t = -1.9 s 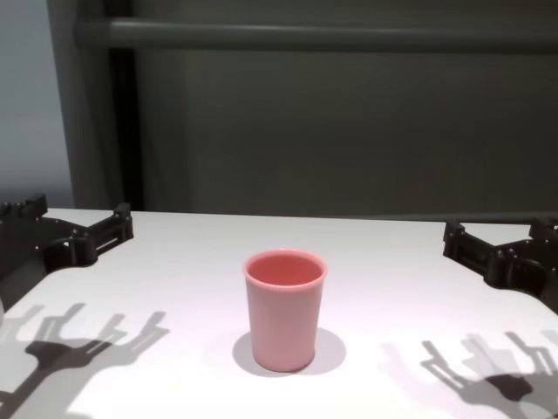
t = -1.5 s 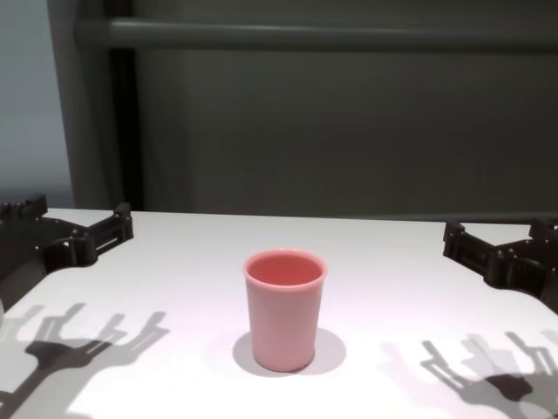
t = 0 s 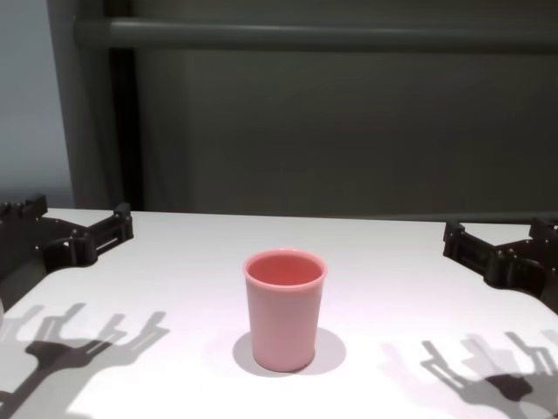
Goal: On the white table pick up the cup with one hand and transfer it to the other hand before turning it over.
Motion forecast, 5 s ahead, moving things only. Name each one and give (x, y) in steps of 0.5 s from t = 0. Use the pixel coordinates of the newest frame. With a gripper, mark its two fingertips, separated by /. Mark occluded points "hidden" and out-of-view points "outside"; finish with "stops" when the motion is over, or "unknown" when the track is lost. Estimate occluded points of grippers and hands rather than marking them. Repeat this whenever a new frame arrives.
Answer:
robot's left gripper: (43, 201)/(120, 209) (43, 201)/(120, 209) (43, 201)/(120, 209) (43, 201)/(120, 209) (44, 200)/(121, 208) (45, 187)/(121, 203) (55, 154)/(125, 187) (89, 109)/(143, 166) (141, 105)/(167, 184) (177, 116)/(175, 206) (201, 138)/(170, 228)

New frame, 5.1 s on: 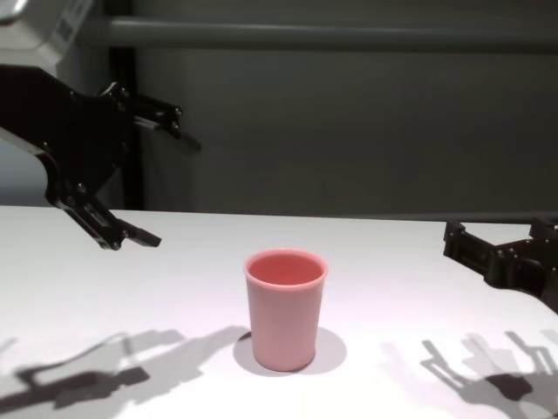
robot's left gripper: (205, 145)/(170, 233) (241, 174)/(191, 258) (280, 209)/(217, 287) (296, 235)/(226, 304) (303, 245)/(232, 309) (303, 258)/(231, 319) (298, 271)/(226, 328) (297, 278)/(226, 333) (301, 279)/(230, 334) stops

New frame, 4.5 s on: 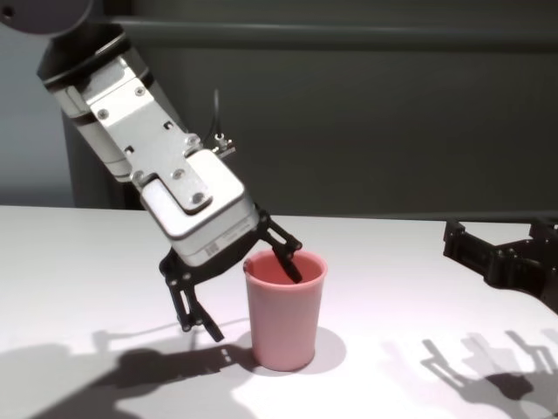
pink plastic cup: (284, 310) (284, 310) (284, 310) (284, 310) (284, 303) (284, 293) (287, 273) (293, 222) (300, 158) (335, 69) (377, 29)
robot's left gripper: (303, 277)/(231, 332) (302, 277)/(231, 332) (298, 282)/(236, 329) (287, 290)/(247, 321) (274, 297)/(258, 310) (267, 299)/(262, 304) (274, 290)/(269, 294) (287, 245)/(283, 251) (295, 165)/(294, 171) (330, 76)/(331, 81) (368, 23)/(371, 26)

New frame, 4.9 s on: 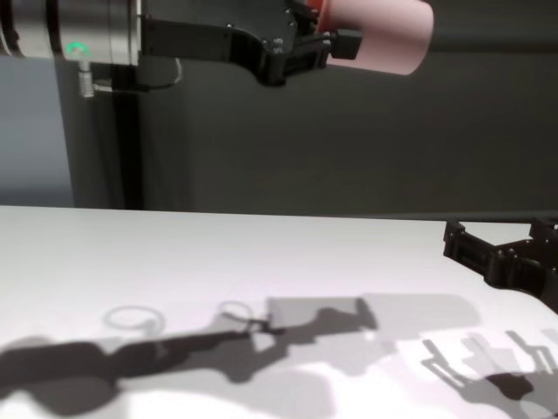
pink plastic cup: (374, 31) (391, 21) (386, 35) (389, 21) (392, 8) (395, 1) stops
robot's left gripper: (363, 28)/(364, 32) (380, 20)/(382, 23) (381, 18)/(383, 20) outside outside outside stops
robot's right gripper: (456, 221)/(537, 219) (456, 221)/(537, 219) (456, 221)/(537, 219) (456, 221)/(537, 219) (456, 221)/(537, 219) (456, 221)/(537, 219) (456, 221)/(537, 219) (456, 220)/(537, 219) (466, 200)/(543, 212) (506, 151)/outside outside

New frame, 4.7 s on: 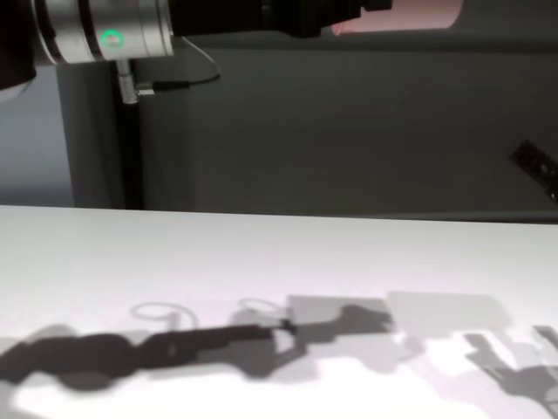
robot's right gripper: (526, 133)/outside outside outside outside outside/(538, 52) outside/(500, 36) outside/(480, 28) outside/(466, 18) outside/(444, 6) outside outside

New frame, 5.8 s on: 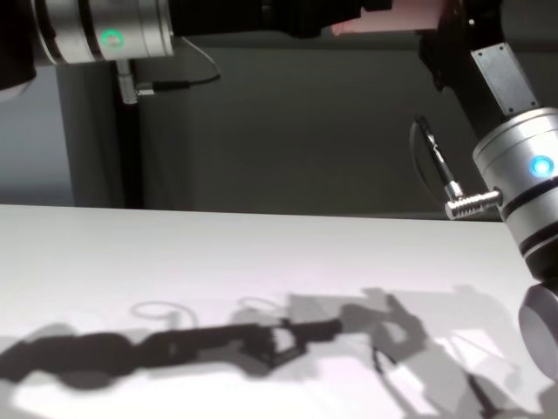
robot's left gripper: outside outside outside outside outside outside outside outside outside/(395, 1) outside/(340, 20) (231, 33)/(274, 53)
robot's right gripper: outside/(422, 1) outside outside stops

